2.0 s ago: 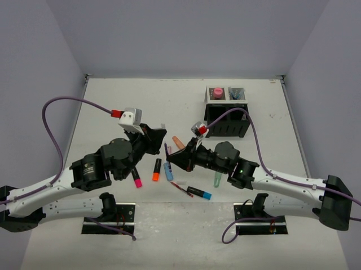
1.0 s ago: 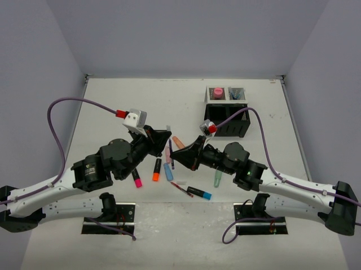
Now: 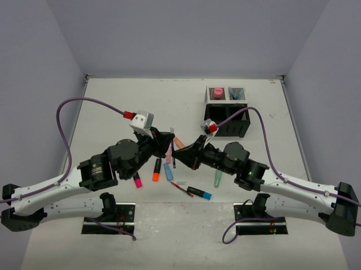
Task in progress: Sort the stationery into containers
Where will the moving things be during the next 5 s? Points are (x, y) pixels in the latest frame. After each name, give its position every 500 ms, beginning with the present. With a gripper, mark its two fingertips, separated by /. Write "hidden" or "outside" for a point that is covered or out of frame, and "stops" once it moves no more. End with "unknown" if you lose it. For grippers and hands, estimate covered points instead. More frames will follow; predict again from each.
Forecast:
purple pen: (173, 153) (172, 151) (166, 150) (161, 147) (159, 145) (158, 144) (159, 144) (161, 144) (162, 145) (163, 148) (164, 149)
clear pen cap: (172, 132) (171, 132) (165, 132) (161, 129) (158, 128) (155, 128) (156, 127) (157, 127) (158, 129) (159, 134) (160, 136)
robot's left gripper: (172, 134)/(173, 134) (171, 133)/(173, 134) (165, 133)/(167, 133) (157, 133)/(168, 136) (154, 133)/(165, 136) (162, 136)/(164, 137) (164, 137)/(165, 137) (163, 132)/(169, 137) (157, 127)/(165, 132) (157, 122)/(164, 127) (161, 125)/(165, 128)
robot's right gripper: (172, 153)/(173, 152) (171, 151)/(172, 150) (165, 150)/(166, 149) (161, 148)/(161, 147) (158, 147)/(159, 146) (157, 146)/(158, 145) (155, 148)/(157, 145) (151, 148)/(151, 147) (152, 151)/(153, 150) (154, 154)/(154, 153) (154, 155)/(154, 154)

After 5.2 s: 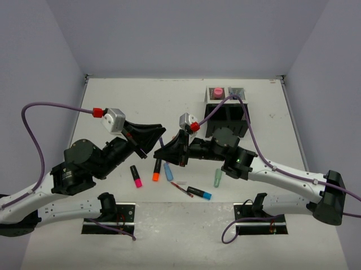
purple pen: (164, 149) (164, 147) (158, 147) (161, 158) (167, 167) (173, 175) (177, 180) (175, 178) (171, 165) (169, 151) (167, 145)
clear pen cap: (160, 137) (160, 134) (153, 136) (156, 149) (162, 158) (167, 165) (170, 170) (169, 168) (166, 155) (163, 139) (161, 132)
robot's left gripper: (164, 126)/(165, 128) (165, 127)/(167, 128) (156, 123)/(157, 124) (147, 129)/(159, 143) (166, 149)/(166, 174) (176, 169)/(173, 181) (172, 165)/(169, 178) (173, 170)/(173, 171) (166, 145)/(166, 146) (163, 132)/(163, 133) (163, 123)/(163, 123)
robot's right gripper: (154, 155)/(154, 154) (155, 151)/(156, 150) (149, 147)/(149, 145) (153, 168)/(153, 166) (164, 188)/(163, 186) (168, 190)/(167, 189) (169, 191)/(168, 190) (170, 193)/(169, 191) (161, 170)/(161, 169) (160, 156)/(161, 155) (156, 146)/(156, 144)

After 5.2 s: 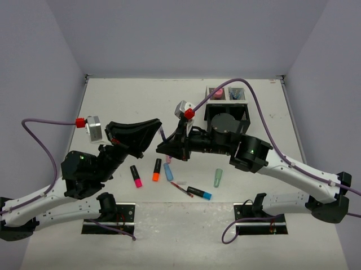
purple pen: (166, 143) (171, 131) (207, 106) (237, 94) stops
clear pen cap: (161, 129) (172, 118) hidden hidden hidden hidden (241, 90) stops
red pen: (182, 189) (182, 189) (182, 189) (182, 189) (182, 189) (182, 189) (182, 189) (182, 189) (182, 189) (181, 191) (188, 179)
robot's left gripper: (163, 124)/(163, 124) (162, 119)/(175, 129) (126, 131)/(148, 133) (115, 147)/(136, 149) (118, 148)/(139, 151) (119, 148)/(140, 150) (128, 157)/(150, 155) (112, 155)/(133, 151) (111, 154)/(133, 151) (113, 153)/(135, 151) (122, 152)/(145, 152)
robot's right gripper: (157, 146)/(157, 145) (153, 142)/(154, 141) (215, 92)/(216, 92) (241, 85)/(242, 85) (237, 89)/(243, 90) (214, 90)/(222, 90) (178, 162)/(187, 156) (178, 186)/(181, 183) (181, 192)/(184, 189) (180, 193)/(181, 191) (183, 185)/(184, 185)

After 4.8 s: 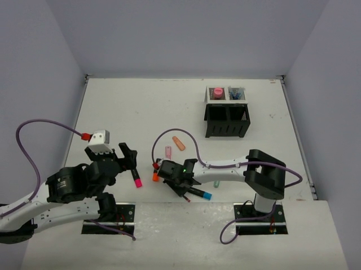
red pen: (180, 192) (199, 169) (222, 157) (223, 156) (221, 157) (219, 159) (217, 161) (217, 161) (210, 166) (193, 178) (181, 174)
clear pen cap: hidden (181, 183) hidden hidden hidden hidden hidden hidden hidden hidden (174, 140)
robot's left gripper: (114, 153)/(136, 151) (151, 156)/(171, 163) (174, 166)/(188, 180) (168, 171)/(189, 167) (172, 187)/(187, 178) (177, 185)/(188, 177) (177, 186)/(183, 182) (179, 185)/(181, 184) (172, 183)/(173, 182) (167, 164)/(168, 164) (173, 144)/(175, 144)
robot's right gripper: (180, 193)/(180, 192) (213, 155)/(214, 155) (225, 155)/(226, 155) (224, 156)/(224, 156) (220, 158)/(220, 158) (218, 160)/(218, 160) (217, 162)/(217, 161) (217, 162)/(217, 162) (210, 166)/(210, 166) (195, 175)/(195, 175) (177, 178)/(177, 178)

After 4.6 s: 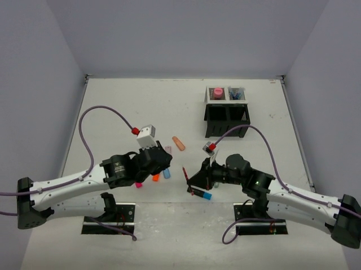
red pen: (188, 181) (178, 172) (177, 168) (178, 164) (179, 162) (180, 157) (184, 151) (185, 147) (185, 146) (184, 148) (182, 149)
clear pen cap: hidden (174, 140) (175, 140) (176, 140) (177, 140) (179, 139) (181, 135) (184, 131) (185, 130) (183, 133) (181, 134)
robot's left gripper: (169, 156)/(170, 156) (174, 143)/(175, 143) (176, 143)/(177, 143) (177, 143)/(178, 144) (178, 145)/(179, 145) (180, 143)/(181, 143) (181, 140)/(182, 140) (183, 136)/(185, 138) (187, 142)/(189, 144) (186, 146)/(187, 146) (183, 142)/(188, 150)
robot's right gripper: (188, 181)/(188, 181) (176, 173)/(176, 173) (177, 168)/(177, 168) (178, 166)/(178, 165) (178, 163)/(179, 163) (180, 157)/(180, 157) (183, 152)/(183, 152) (183, 149)/(183, 149) (184, 148)/(185, 148) (181, 152)/(182, 149) (174, 154)/(174, 153)

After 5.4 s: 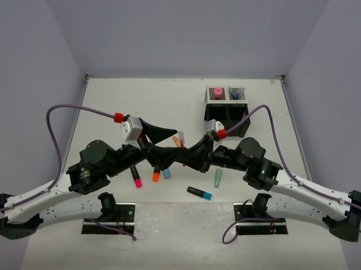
red pen: (183, 151) (182, 164) (183, 168) (185, 167) (188, 155) (180, 150) (182, 153) (187, 148) (186, 164) (186, 164) (186, 158)
clear pen cap: (181, 136) (177, 151) hidden hidden hidden hidden hidden (192, 135) (188, 151) hidden (178, 145)
robot's left gripper: (177, 132)/(186, 148) (184, 140)/(186, 152) (189, 150)/(190, 154) (192, 152)/(192, 154) (196, 136)/(196, 137) (192, 131)/(193, 132) (188, 133)/(189, 135) (185, 137)/(190, 151) (195, 143)/(197, 152) (198, 150)/(199, 152) (194, 148)/(194, 150)
robot's right gripper: (175, 157)/(175, 156) (175, 174)/(175, 172) (177, 176)/(177, 175) (178, 175)/(178, 174) (180, 159)/(181, 158) (175, 154)/(175, 153) (173, 159)/(173, 158) (177, 155)/(177, 154) (178, 172)/(178, 170) (179, 169)/(179, 168) (181, 163)/(181, 162)

